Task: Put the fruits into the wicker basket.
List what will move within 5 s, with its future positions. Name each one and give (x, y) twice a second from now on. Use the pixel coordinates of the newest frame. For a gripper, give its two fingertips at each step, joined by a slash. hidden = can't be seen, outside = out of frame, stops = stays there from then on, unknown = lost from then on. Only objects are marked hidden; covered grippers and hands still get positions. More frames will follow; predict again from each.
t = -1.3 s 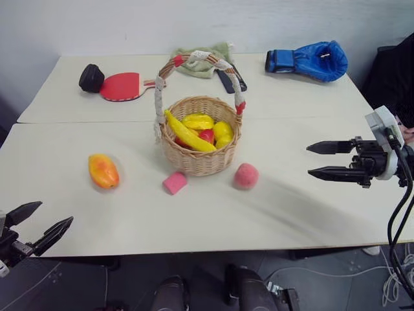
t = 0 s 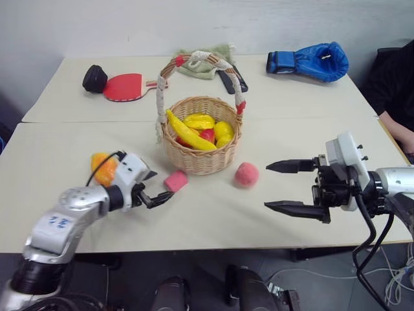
pink foam block: (175, 182) (170, 185) (164, 189) (110, 195) (68, 191) (51, 190) hidden (56, 187) (53, 188) (51, 190) (48, 193)
orange mango: (105, 170) (104, 170) (103, 170) (103, 170) (108, 168) (109, 166) (109, 161) (143, 130) (188, 113) (215, 124) (210, 125)
wicker basket: (201, 126) (200, 126) (199, 126) (199, 125) (205, 125) (205, 125) (204, 125) (207, 125) (209, 124) (205, 123) (200, 124)
left gripper: (158, 173)/(175, 192) (165, 181)/(178, 195) (160, 185)/(168, 193) (104, 189)/(120, 191) (61, 181)/(83, 177) (85, 166)/(98, 166) (113, 158)/(121, 162) (145, 136)/(157, 144) (188, 118)/(199, 130) (194, 119)/(213, 136) (171, 139)/(183, 165)
right gripper: (265, 168)/(264, 204) (254, 168)/(252, 206) (248, 165)/(246, 204) (235, 162)/(236, 200) (226, 163)/(229, 199) (226, 160)/(227, 195) (229, 156)/(227, 192) (233, 151)/(227, 186) (244, 135)/(232, 168) (261, 129)/(244, 158) (307, 159)/(289, 181)

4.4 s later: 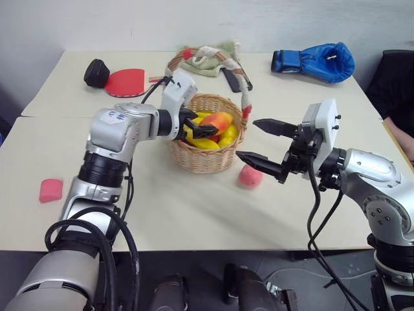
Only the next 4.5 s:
pink foam block: (51, 190) (48, 193) (46, 195) (46, 194) (44, 195) (40, 198) (39, 198) (38, 199) (39, 198) hidden
orange mango: (215, 124) (211, 124) (208, 125) (208, 125) (206, 125) (203, 126) (202, 125) (202, 124) (218, 121) (273, 115)
pink peach: (251, 176) (247, 175) (243, 174) (243, 174) (223, 150) (187, 123) (177, 134) (177, 134) (195, 127) (250, 115)
wicker basket: (206, 123) (201, 124) (197, 124) (198, 124) (196, 124) (191, 124) (190, 124) (190, 123) (209, 119) (267, 111)
left gripper: (199, 115)/(219, 130) (176, 135)/(189, 159) (165, 152)/(172, 184) (171, 147)/(178, 179) (169, 138)/(178, 170) (157, 129)/(171, 158) (154, 126)/(169, 155) (158, 121)/(173, 151) (165, 115)/(180, 145) (175, 110)/(189, 138)
right gripper: (252, 122)/(235, 153) (298, 153)/(280, 176) (312, 167)/(293, 185) (270, 165)/(254, 181) (226, 139)/(210, 157) (193, 104)/(174, 126) (210, 106)/(188, 124) (237, 104)/(218, 113) (246, 99)/(234, 101) (303, 94)/(296, 98)

